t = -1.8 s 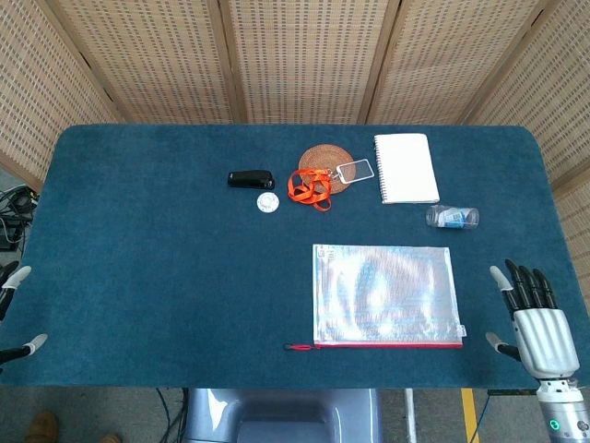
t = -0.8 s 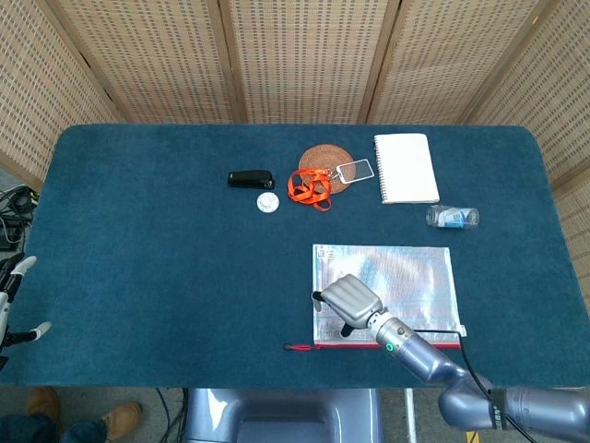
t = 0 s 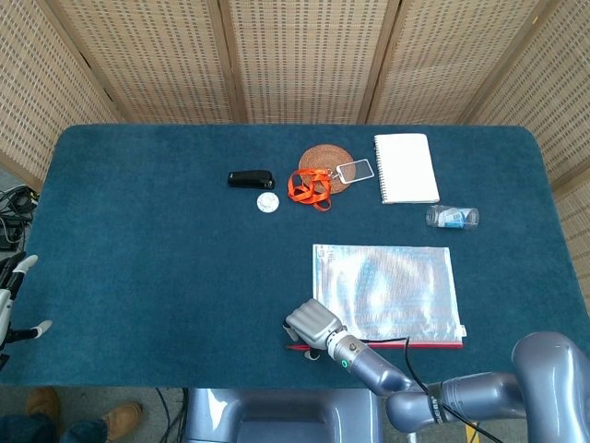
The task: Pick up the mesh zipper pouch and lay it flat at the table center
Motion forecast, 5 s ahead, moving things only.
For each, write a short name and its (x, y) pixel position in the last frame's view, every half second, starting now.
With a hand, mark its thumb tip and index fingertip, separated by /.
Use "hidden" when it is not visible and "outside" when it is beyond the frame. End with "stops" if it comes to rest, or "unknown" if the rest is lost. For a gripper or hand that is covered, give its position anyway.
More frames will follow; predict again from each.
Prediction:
mesh pouch with red zipper: (385, 296) (385, 296) (385, 296) (385, 296) (385, 296) (381, 296) (366, 295) (340, 298) (324, 301) stops
left robot hand: (51, 322)/(37, 257) (50, 322)/(36, 257) (49, 322)/(34, 257) (49, 322)/(34, 257) (49, 323)/(34, 258) (50, 323)/(35, 258) (49, 323)/(34, 257) (49, 322)/(34, 256) (65, 312)/(57, 247) (142, 269)/(159, 214) (210, 273)/(230, 238)
right robot hand: (307, 356)/(294, 339) (300, 355)/(289, 341) (296, 355)/(288, 344) (295, 354)/(289, 346) (296, 353)/(290, 347) (292, 345)/(287, 339) (279, 325)/(273, 319) (258, 307)/(254, 301) (250, 302)/(247, 295) (264, 296)/(260, 291) (276, 285)/(273, 280)

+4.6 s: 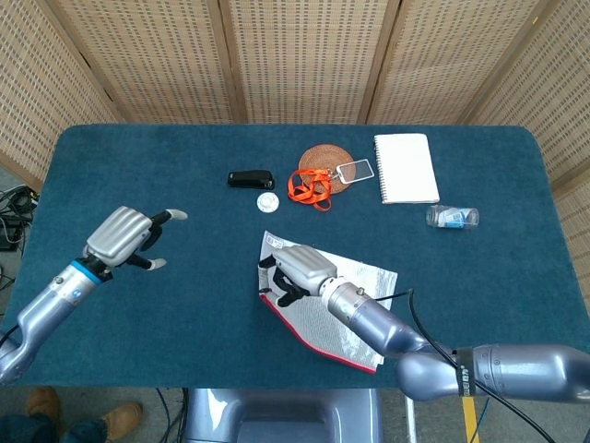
left robot hand: (164, 262)/(186, 217) (222, 276)/(242, 243) (249, 288)/(268, 252) (264, 295)/(280, 257) (271, 291)/(282, 261) (275, 288)/(285, 262) (278, 289)/(287, 265) (279, 291)/(287, 268) (281, 288)/(287, 272) (281, 281)/(285, 262) (280, 272)/(282, 253)
right robot hand: (268, 293)/(264, 289) (278, 283)/(275, 277) (284, 279)/(281, 273) (288, 277)/(285, 271) (291, 275)/(288, 269) (294, 273)/(290, 268) (294, 273)/(290, 268) (294, 273)/(290, 268) (298, 272)/(294, 268) (307, 276)/(303, 270) (310, 280)/(307, 273)

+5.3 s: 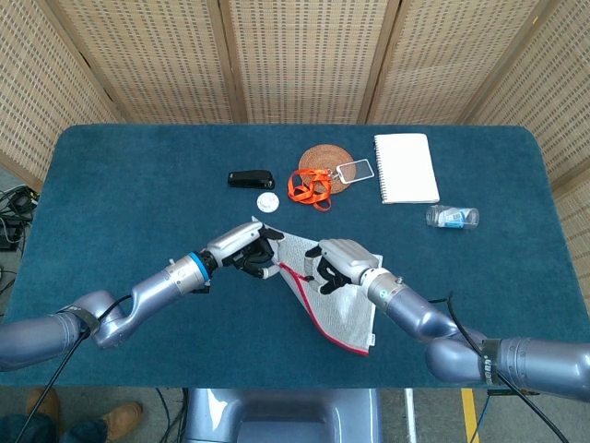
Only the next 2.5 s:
mesh pouch with red zipper: (324, 283) (321, 263) (308, 239) (294, 226) (294, 228) (285, 247)
left robot hand: (279, 268)/(280, 248) (265, 249)/(263, 236) (237, 223)/(235, 213) (213, 207)/(214, 199) (212, 218)/(219, 194) (182, 232)/(188, 173)
right robot hand: (312, 281)/(308, 275) (329, 278)/(326, 271) (356, 270)/(354, 263) (382, 260)/(381, 253) (396, 263)/(391, 236) (419, 264)/(412, 207)

